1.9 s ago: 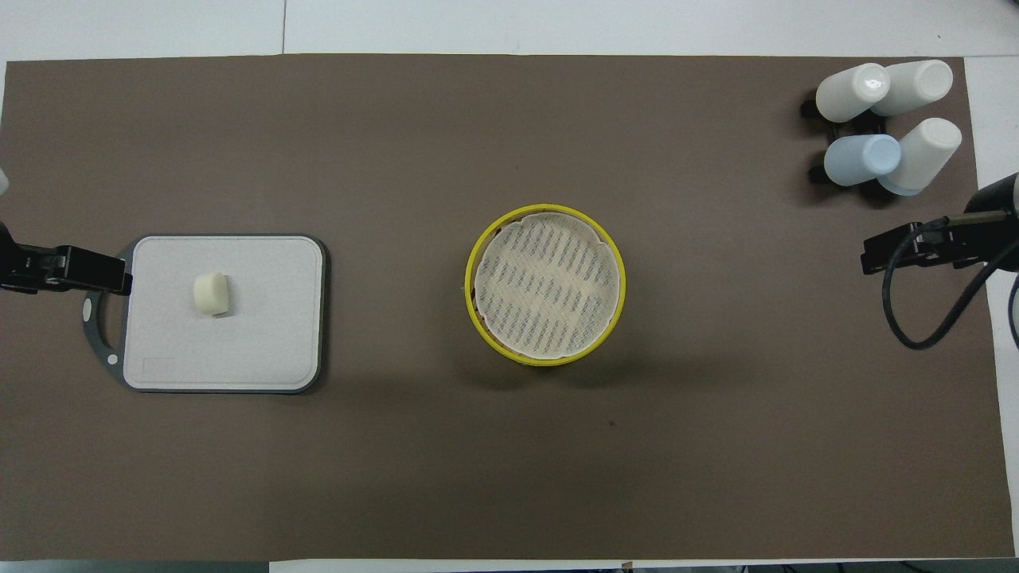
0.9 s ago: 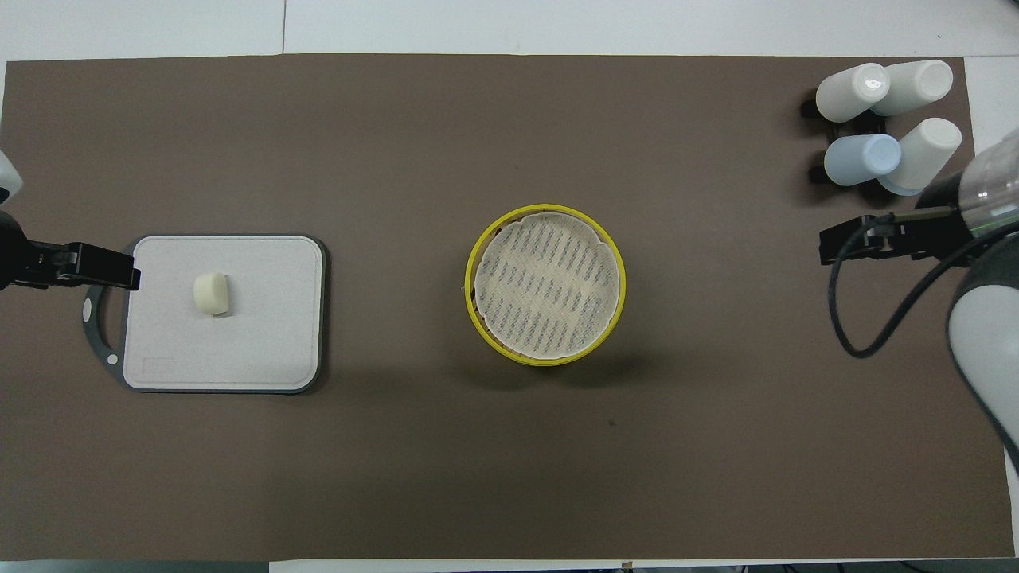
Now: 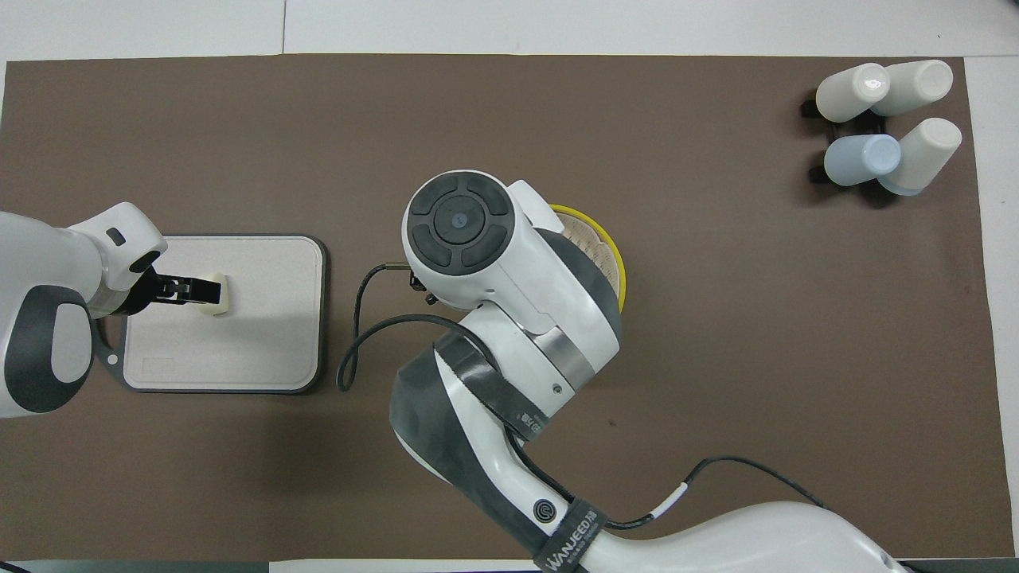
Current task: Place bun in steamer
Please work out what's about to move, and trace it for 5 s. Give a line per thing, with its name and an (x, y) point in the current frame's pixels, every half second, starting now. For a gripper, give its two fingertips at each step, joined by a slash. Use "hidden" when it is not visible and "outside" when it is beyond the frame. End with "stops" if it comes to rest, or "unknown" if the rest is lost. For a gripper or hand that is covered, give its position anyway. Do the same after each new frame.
white bun: (212, 293) (212, 293) (212, 293) (212, 293) (206, 289) (218, 267) (282, 250) hidden hidden hidden (532, 294)
yellow-rimmed steamer lid with liner: (546, 285) (546, 285) (546, 285) (546, 285) (566, 270) (667, 199) hidden (790, 204) (783, 210) stops
robot's left gripper: (214, 293)/(153, 291) (227, 293)/(170, 292) (239, 291)/(185, 291) (227, 291)/(207, 290) (224, 290)/(206, 290) (236, 259)/(214, 261) (397, 238)/(368, 245) (504, 262)/(484, 268) (539, 284)/(520, 290) (554, 282)/(512, 295) (529, 264)/(470, 287)
robot's right gripper: (516, 289)/(452, 284) (497, 283)/(438, 279) (499, 287)/(444, 284) (495, 289)/(454, 287) (476, 289)/(470, 288) (576, 212)/(569, 212) (693, 176)/(686, 176) (717, 192)/(711, 191) (712, 204)/(706, 203) stops

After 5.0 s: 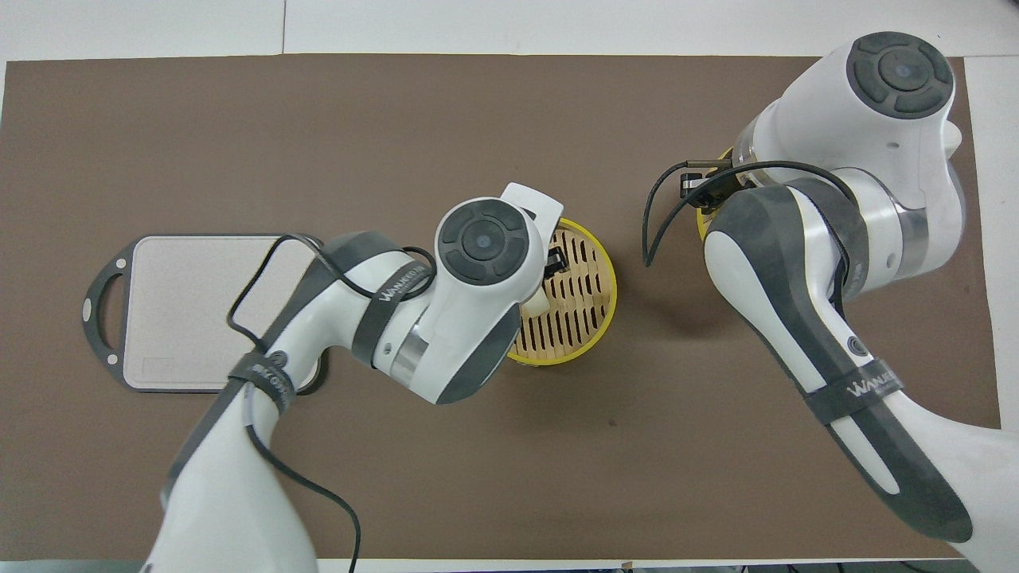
yellow-rimmed steamer lid with liner: (782, 215) (704, 236) (603, 272) (564, 284) (546, 287) stops
robot's left gripper: (525, 264)/(466, 287) (351, 248)/(278, 275) (168, 264)/(90, 281) (128, 281)/(45, 292) (126, 277)/(41, 287) (128, 268)/(43, 275) (132, 265)/(46, 268) (118, 265)/(31, 270) stops
robot's right gripper: (709, 207)/(703, 206) (634, 227)/(628, 226) (522, 265)/(516, 264) (484, 276)/(479, 275) (468, 276)/(462, 275) (470, 277)/(465, 276) (472, 276)/(466, 275) (504, 273)/(454, 266) (665, 204)/(589, 210) (829, 188)/(747, 203) (916, 229)/(830, 238)

